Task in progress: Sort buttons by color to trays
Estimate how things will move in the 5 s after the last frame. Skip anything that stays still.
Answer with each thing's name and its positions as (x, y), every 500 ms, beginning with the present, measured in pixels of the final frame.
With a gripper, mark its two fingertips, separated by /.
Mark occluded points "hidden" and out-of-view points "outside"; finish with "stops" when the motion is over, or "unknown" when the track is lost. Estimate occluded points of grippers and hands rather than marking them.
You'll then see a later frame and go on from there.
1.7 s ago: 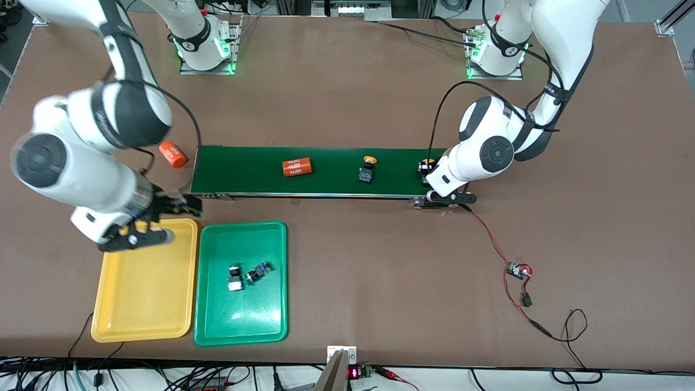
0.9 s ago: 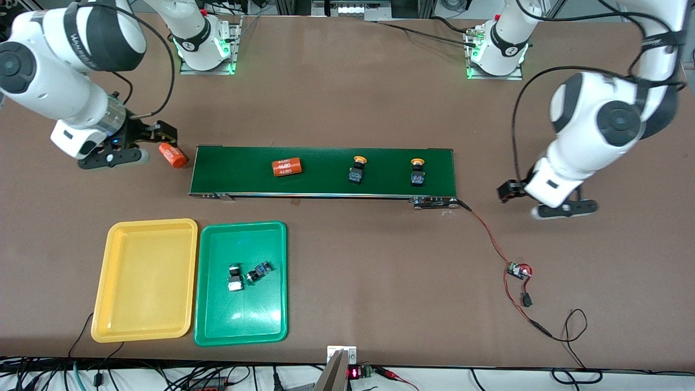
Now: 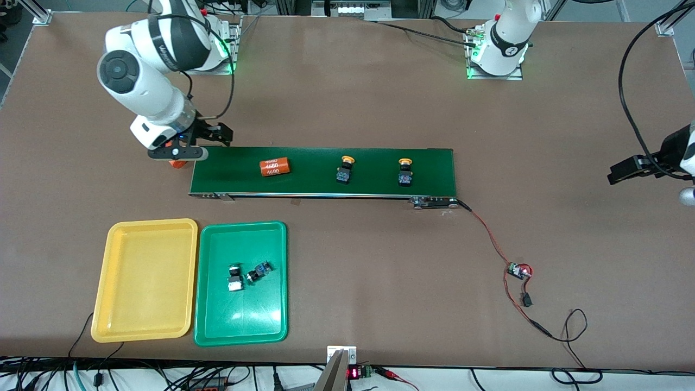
yellow-capped push button: (344, 169) (338, 169) (332, 169) (325, 169) (319, 169) (311, 169) (304, 169) (298, 169) hidden (185, 209) (162, 225)
yellow-capped push button: (405, 172) (399, 172) (392, 172) (385, 172) (379, 172) (372, 172) (365, 171) (359, 171) (352, 171) (345, 171) (339, 171)
orange cylinder: (275, 167) (268, 167) (261, 166) (254, 166) (248, 167) (242, 167) (235, 167) (228, 166) (221, 166) (214, 166) (209, 166)
robot's left gripper: (610, 180)/(651, 174) (599, 175)/(641, 171) (604, 169)/(646, 165) (617, 166)/(660, 161) (613, 162)/(656, 159) (618, 146)/(663, 143) (618, 145)/(663, 142) (629, 145)/(673, 141) stops
robot's right gripper: (194, 143)/(226, 143) (222, 150)/(252, 152) (235, 149)/(264, 152) (250, 150)/(278, 154) (263, 159)/(293, 161) (268, 163)/(297, 164) (272, 167)/(301, 169) (283, 170)/(309, 171) (289, 176)/(301, 176) (221, 201)/(235, 200) (157, 230)/(170, 228)

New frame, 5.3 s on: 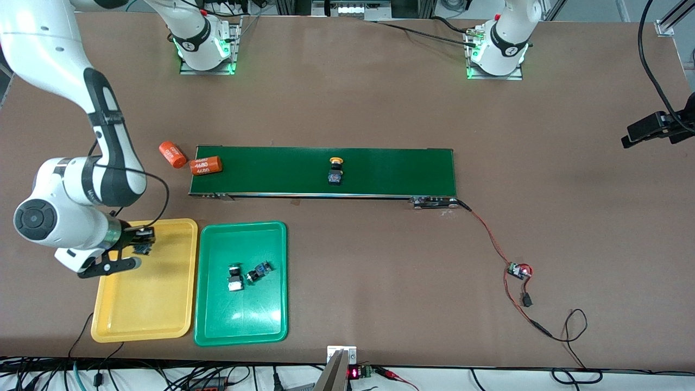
yellow-capped push button: (139, 241) (134, 247) (130, 253) stops
yellow-capped push button: (336, 171) (329, 171) (323, 171) (317, 171) (311, 171) (305, 171) (299, 171) (292, 170) (285, 169) (280, 169) (273, 169)
orange cylinder: (205, 165) (199, 169) (193, 172) (181, 175) (162, 193) stops
robot's left gripper: (624, 144)/(668, 140) (622, 142)/(666, 138) (622, 142)/(666, 138) (622, 143)/(665, 139) (614, 153)/(656, 150) (605, 153)/(647, 150) (599, 139)/(641, 137) stops
robot's right gripper: (137, 243)/(151, 240) (125, 254)/(138, 251) (115, 255)/(139, 251) (116, 248)/(147, 244) (114, 210)/(147, 205) (119, 180)/(153, 174) (141, 158)/(174, 155) (174, 142)/(206, 143) (207, 145)/(238, 148) (232, 158)/(262, 156) (236, 166)/(265, 164)

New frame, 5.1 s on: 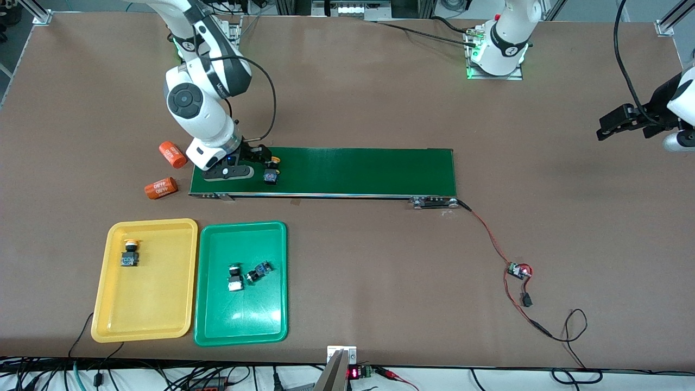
yellow-capped push button: (271, 169) (265, 169) (259, 169) (241, 180) (223, 192) (206, 203) (179, 231) (165, 246) stops
robot's right gripper: (236, 167)/(264, 165) (233, 172)/(261, 170) (233, 172)/(262, 170) (239, 177)/(262, 175) (237, 185)/(250, 184) (198, 216)/(212, 214) (171, 247)/(185, 244) (154, 256)/(167, 253) (146, 259)/(176, 252) (120, 232)/(156, 224) (79, 171)/(121, 163)

